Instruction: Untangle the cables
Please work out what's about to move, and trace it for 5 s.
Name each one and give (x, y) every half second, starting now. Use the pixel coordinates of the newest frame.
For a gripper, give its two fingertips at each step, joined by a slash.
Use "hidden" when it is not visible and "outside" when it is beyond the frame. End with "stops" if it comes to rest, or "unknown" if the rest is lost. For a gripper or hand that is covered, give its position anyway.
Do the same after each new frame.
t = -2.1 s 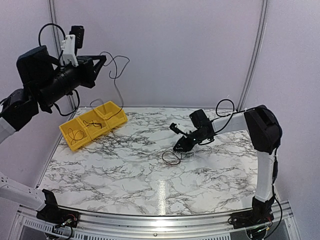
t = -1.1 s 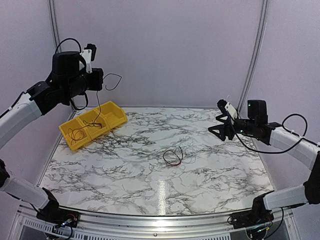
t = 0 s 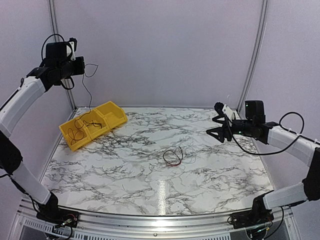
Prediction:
black cable: (86, 95) (90, 96) (92, 102) (93, 115) (95, 122) (95, 125) (94, 125) (94, 125) hidden hidden hidden
robot's left gripper: (82, 64)/(82, 64) (82, 66)/(82, 66) (82, 83)/(82, 83) (79, 97)/(79, 97) (87, 117)/(87, 117) (92, 122)/(92, 122) (83, 113)/(89, 112) (122, 114)/(130, 115) (131, 128)/(147, 133) (127, 127)/(145, 131) (131, 127)/(148, 131)
robot's right gripper: (207, 131)/(213, 120) (207, 132)/(213, 120) (207, 133)/(213, 121) (206, 134)/(211, 123) (205, 138)/(210, 126) (203, 140)/(207, 129) (202, 140)/(207, 130) (200, 136)/(204, 128) (190, 144)/(193, 138) (183, 148)/(187, 143) (183, 146)/(185, 144)

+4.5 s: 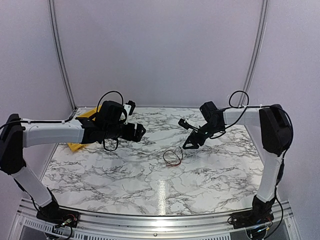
white cable: (185, 155) (185, 155) (185, 155) (185, 153) (183, 144) (182, 136) (182, 134) (181, 138) (177, 143) (169, 145) (141, 112)
robot's left gripper: (127, 127)/(145, 131) (131, 127)/(148, 131) (133, 128)/(149, 132) (137, 129)/(151, 135) (153, 135)/(166, 144) (171, 129)/(183, 137) (182, 130)/(189, 135) (189, 133)/(189, 133) (175, 143)/(175, 143) (159, 144)/(159, 144) (130, 100)/(130, 100)
robot's right gripper: (183, 148)/(187, 143) (183, 146)/(185, 144) (182, 147)/(184, 145) (183, 146)/(183, 146) (184, 124)/(184, 124) (184, 113)/(184, 113) (185, 113)/(185, 113) (185, 114)/(185, 114) (186, 143)/(188, 132) (182, 157)/(185, 147) (182, 155)/(184, 151)

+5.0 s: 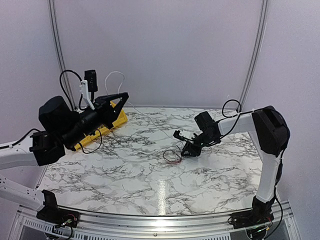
white cable: (139, 109) (98, 91) (85, 80) (105, 82) (106, 84) (108, 86) (107, 92) (110, 103) (113, 113) (112, 116) (112, 116)
red cable: (173, 156) (176, 160) (178, 163) stops
robot's left gripper: (127, 95)/(127, 95) (81, 25)/(81, 25) (94, 48)/(94, 48) (102, 68)/(102, 68) (112, 60)/(112, 60) (109, 58)/(109, 58) (103, 69)/(103, 69) (109, 91)/(109, 91) (110, 106)/(110, 106) (108, 113)/(113, 112) (101, 104)/(109, 102)
robot's right gripper: (182, 155)/(184, 151) (182, 155)/(184, 149) (184, 155)/(188, 148) (192, 140)/(198, 130) (205, 149)/(210, 138) (204, 151)/(208, 141) (203, 153)/(207, 144) (202, 156)/(206, 147) stops

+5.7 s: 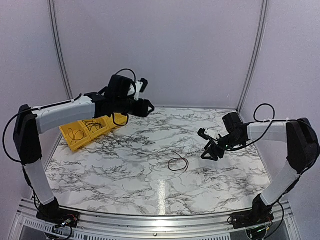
red cable: (178, 163) (178, 163) (178, 163) (178, 163) (179, 161) (181, 158) (181, 158) (171, 143) (146, 135) (110, 120) (79, 117)
robot's left gripper: (144, 107)/(152, 109) (162, 144)/(169, 144) (170, 150)/(174, 149) (172, 152)/(176, 151) (175, 152)/(175, 152) (178, 148)/(178, 148) (179, 147)/(179, 147) (159, 128)/(159, 128) (127, 103)/(127, 103) (100, 87)/(100, 87) (65, 73)/(65, 73)
robot's right gripper: (202, 157)/(206, 149) (200, 159)/(204, 151) (200, 159)/(204, 151) (200, 160)/(203, 151) (199, 161)/(202, 153) (191, 161)/(194, 154) (192, 158)/(192, 158) (192, 159)/(192, 159) (189, 159)/(190, 155) (190, 160)/(191, 154) (190, 160)/(192, 154)

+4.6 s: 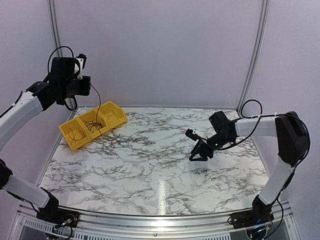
red cable: (99, 115) (71, 117) (65, 133) (71, 118) (68, 107) (70, 121) (75, 135) (75, 126) (66, 115) (68, 121) (71, 128)
robot's left gripper: (87, 83)/(87, 83) (57, 77)/(57, 77) (62, 103)/(62, 103) (63, 93)/(63, 93) (54, 72)/(54, 72) (59, 89)/(59, 89) (63, 109)/(63, 109) (60, 92)/(61, 92) (54, 81)/(54, 81) (54, 86)/(54, 86) (62, 99)/(62, 99)
robot's right gripper: (190, 160)/(192, 154) (191, 160)/(193, 154) (192, 160)/(194, 153) (192, 163)/(194, 157) (192, 164)/(194, 158) (192, 164)/(194, 158) stops

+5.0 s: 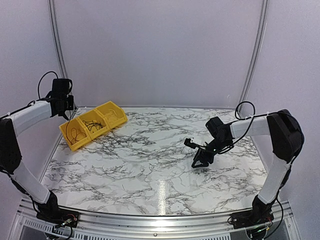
red cable: (71, 129) (73, 133) (74, 135) (74, 134) (74, 134) (74, 134) hidden hidden hidden hidden hidden
white cable: (191, 149) (191, 149) (191, 149) (191, 149) (191, 149) (191, 149) (191, 149) (191, 149) (191, 149) (192, 137) (193, 125)
robot's left gripper: (63, 101)/(63, 101) (70, 122)/(70, 122) (70, 126)/(76, 126) (65, 112)/(75, 112) (98, 100)/(108, 101) (118, 103)/(138, 108) (116, 110)/(136, 119) (131, 114)/(143, 122) (133, 116)/(145, 123) (140, 120)/(150, 128) (153, 122)/(164, 128)
robot's right gripper: (193, 167)/(194, 161) (193, 167)/(195, 160) (193, 167)/(195, 161) (193, 166)/(195, 160) (207, 140)/(211, 134) (207, 133)/(211, 129) (195, 136)/(198, 132) (190, 140)/(192, 138) (190, 140)/(191, 139) (191, 130)/(191, 130) (193, 111)/(193, 110)

